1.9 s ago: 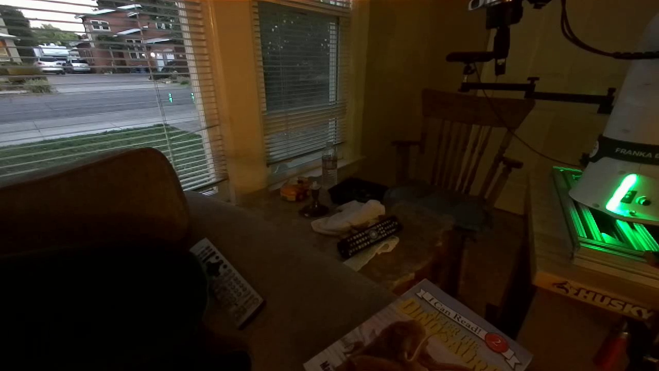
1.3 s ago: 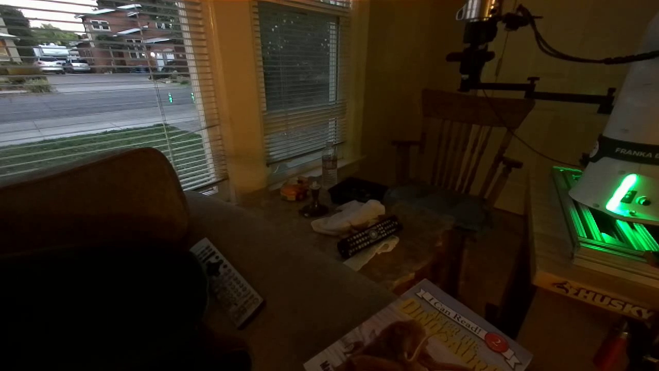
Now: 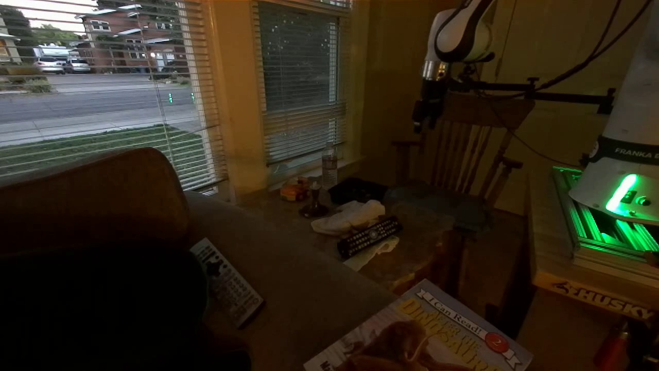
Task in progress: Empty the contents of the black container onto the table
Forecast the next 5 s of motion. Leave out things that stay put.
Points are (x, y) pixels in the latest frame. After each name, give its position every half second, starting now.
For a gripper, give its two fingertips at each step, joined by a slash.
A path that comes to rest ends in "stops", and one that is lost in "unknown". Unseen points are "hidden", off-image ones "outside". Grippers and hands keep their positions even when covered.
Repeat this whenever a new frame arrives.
gripper: (430, 128)/(418, 132) (401, 146)/(391, 150) (385, 161)/(378, 165) (378, 169)/(369, 172) (381, 174)/(372, 178) (378, 183)/(369, 186) (371, 184)/(363, 185) (366, 185)/(363, 186) (365, 186)/(364, 186) (365, 182)/(363, 182) (365, 176)/(364, 176)

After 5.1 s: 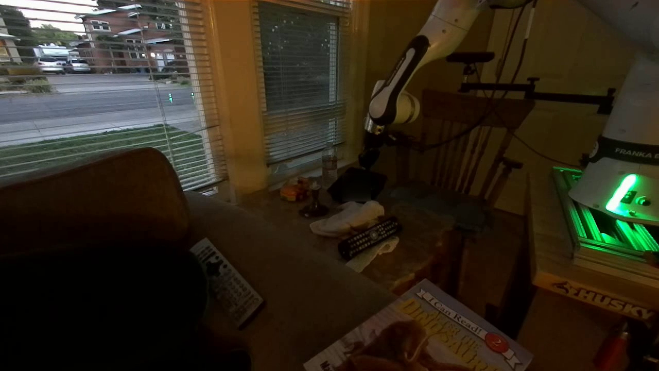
black square container: (356, 187) (360, 179) (361, 174) (360, 172) (359, 170) (357, 168) (354, 162) (351, 156) (349, 147) (349, 143) (350, 150)
gripper: (365, 174)/(364, 175) (367, 164)/(366, 165) (366, 157)/(365, 158) (364, 151)/(363, 153) (362, 148)/(362, 150) (356, 146)/(356, 149) (354, 145)/(353, 147) (353, 137)/(353, 140) (352, 123)/(352, 126) (353, 119)/(352, 121) (354, 128)/(353, 131)

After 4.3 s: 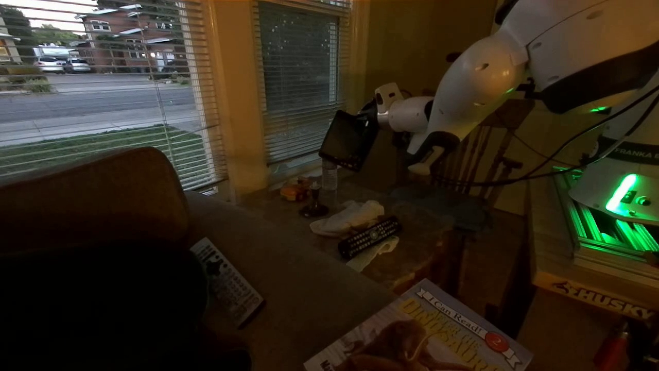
black square container: (348, 140) (351, 148) (346, 153) (341, 157) (327, 153) (323, 148) (316, 136) (320, 138) (336, 149) (350, 158) (360, 167)
gripper: (352, 118)/(351, 120) (355, 126)/(354, 128) (350, 131)/(350, 133) (346, 134)/(345, 137) (332, 130)/(331, 132) (328, 125)/(327, 127) (321, 111)/(320, 114) (320, 107)/(319, 109) (340, 127)/(339, 129) (353, 136)/(353, 138) (364, 148)/(363, 150)

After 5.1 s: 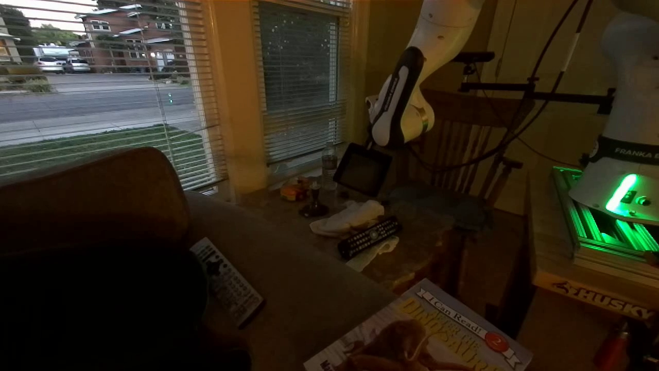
black square container: (362, 169) (365, 174) (366, 178) (368, 182) (374, 185) (381, 188) (384, 192) (387, 196) stops
gripper: (366, 150)/(365, 152) (373, 155)/(372, 157) (374, 163)/(373, 164) (378, 169)/(376, 170) (385, 175)/(383, 175) (391, 176)/(390, 176) (393, 180)/(392, 180) (395, 185)/(394, 185) (394, 188)/(394, 189) (394, 187)/(390, 189) (399, 175)/(391, 179)

